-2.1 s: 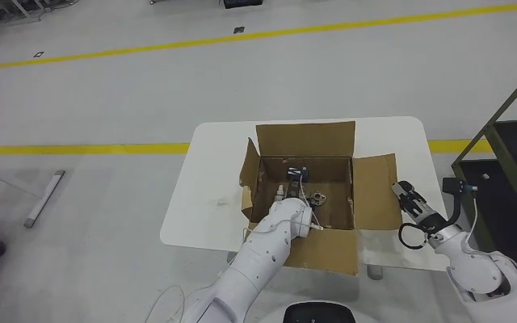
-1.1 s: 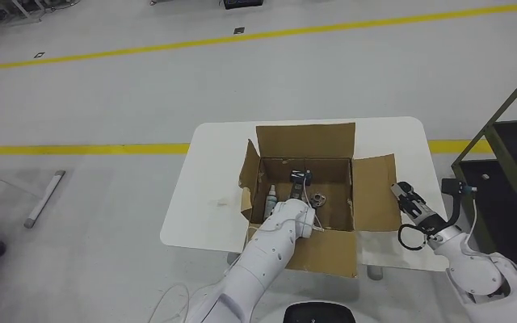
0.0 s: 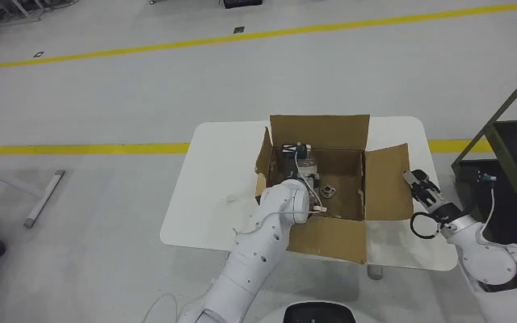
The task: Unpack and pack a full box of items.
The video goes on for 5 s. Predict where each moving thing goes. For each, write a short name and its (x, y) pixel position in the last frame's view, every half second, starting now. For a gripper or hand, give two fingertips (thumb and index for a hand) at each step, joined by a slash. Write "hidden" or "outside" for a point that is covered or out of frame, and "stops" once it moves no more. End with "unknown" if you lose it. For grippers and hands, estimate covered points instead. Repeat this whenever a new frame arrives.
clear plastic bottle: (307, 171) (302, 154) (267, 146) (236, 154) (225, 185) (225, 185) (233, 218) (235, 224) stops
robot's left gripper: (297, 175)/(319, 176) (290, 158)/(315, 158) (252, 150)/(277, 148) (224, 151)/(251, 151) (209, 189)/(233, 192) (210, 190)/(235, 193) (220, 204)/(242, 212) (223, 217)/(243, 222) (221, 216)/(252, 223) (205, 202)/(248, 206) (207, 145)/(257, 151)
robot's right gripper: (402, 171)/(408, 172) (423, 160)/(451, 159) (395, 167)/(434, 153) (395, 167)/(434, 153) (348, 182)/(386, 163) (343, 185)/(382, 165) (343, 185)/(382, 165) (343, 185)/(382, 165) (343, 185)/(382, 165) (336, 180)/(374, 162) (332, 179)/(369, 161)

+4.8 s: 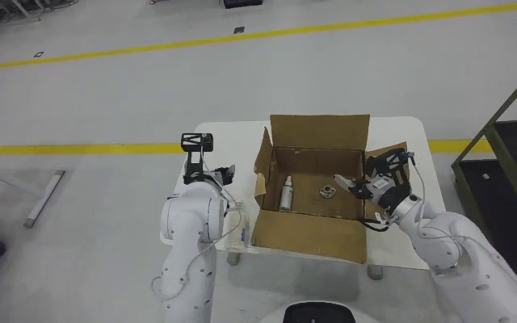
robot's left gripper: (187, 168)/(238, 169) (259, 144)/(280, 150) (262, 159)/(263, 159) (251, 168)/(251, 168) (233, 155)/(261, 161) (201, 152)/(248, 153) (202, 152)/(249, 153) (202, 152)/(249, 153) (202, 152)/(249, 153) (191, 147)/(238, 147) (183, 146)/(230, 144)
robot's right gripper: (331, 179)/(368, 161) (341, 174)/(368, 163) (352, 174)/(353, 174) (353, 179)/(353, 179) (341, 175)/(341, 175) (324, 182)/(324, 182) (326, 184)/(326, 184) (313, 186)/(314, 186) (310, 186)/(311, 186) (293, 184)/(307, 187) (287, 188)/(306, 191)

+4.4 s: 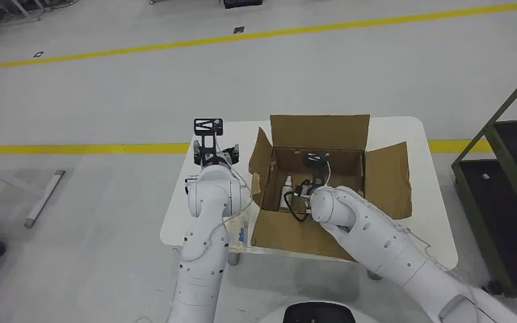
robot's left gripper: (193, 148)/(241, 148) (183, 147)/(231, 145) (184, 147)/(231, 145) (181, 147)/(228, 145) stops
robot's right gripper: (297, 185)/(304, 187) (288, 187)/(307, 190) (284, 192)/(303, 194) (281, 195)/(304, 197) (291, 192)/(300, 193) (289, 184)/(306, 185) (273, 193)/(312, 189) (273, 198)/(311, 192) (278, 203)/(307, 197) (289, 199)/(296, 198) (290, 191)/(297, 190)

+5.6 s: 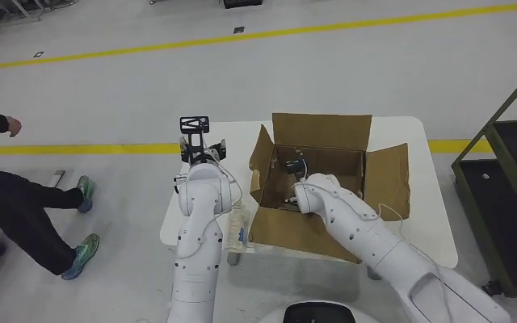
white spray bottle: hidden hidden hidden hidden hidden hidden hidden hidden (312, 165) (318, 161) (328, 155)
human hand: (19, 130)/(11, 136) (41, 117)/(36, 122) (53, 61)/(49, 66) outside outside outside outside outside outside outside outside
robot's left gripper: (180, 144)/(228, 142) (179, 149)/(227, 147) (179, 149)/(227, 147) (179, 149)/(227, 147) (179, 149)/(227, 147) (179, 149)/(227, 147) (179, 150)/(226, 148) (175, 166)/(222, 168) (183, 168)/(230, 169) (185, 162)/(233, 164) (189, 160)/(237, 163)
robot's right gripper: (290, 199)/(324, 191) (290, 198)/(330, 185) (294, 201)/(334, 194) (294, 195)/(333, 185) (301, 199)/(324, 193) (307, 199)/(319, 197) (301, 193)/(309, 191) (291, 171)/(300, 170) (311, 180)/(322, 179) (313, 167)/(322, 167) (313, 165)/(322, 166)

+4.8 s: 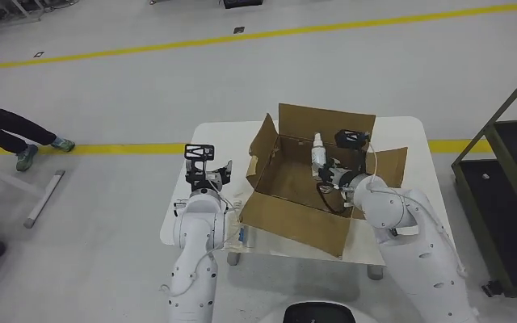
white spray bottle: (318, 157) (343, 153) (368, 149) (421, 166) (429, 210) (415, 217) (404, 223) (391, 227) (384, 225) stops
robot's right gripper: (313, 165)/(322, 166) (319, 156)/(328, 157) (360, 159)/(369, 161) (411, 174)/(421, 177) (421, 218)/(432, 222) (409, 222)/(421, 224) (396, 225)/(421, 227) (412, 196)/(450, 217) (422, 193)/(444, 219) (407, 184)/(412, 211) (375, 189)/(380, 198)

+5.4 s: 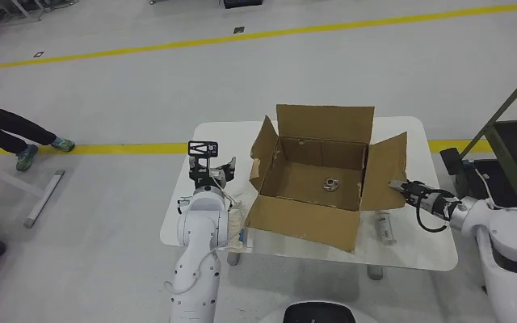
robot's left gripper: (190, 158)/(238, 160) (210, 156)/(257, 163) (237, 146)/(284, 163) (239, 146)/(283, 160) (259, 159)/(265, 160) (260, 162)/(261, 162) (247, 172)/(261, 174) (209, 168)/(253, 173) (203, 169)/(247, 174) (201, 164)/(247, 165) (196, 165)/(242, 164)
robot's right gripper: (388, 182)/(388, 183) (387, 169)/(389, 171) (389, 167)/(401, 186) (390, 179)/(394, 186) (392, 182)/(392, 182) (393, 179)/(393, 180) (396, 181)/(396, 183) (398, 186)/(398, 187) (397, 178)/(400, 187) (440, 134)/(454, 162) (350, 165)/(394, 161)

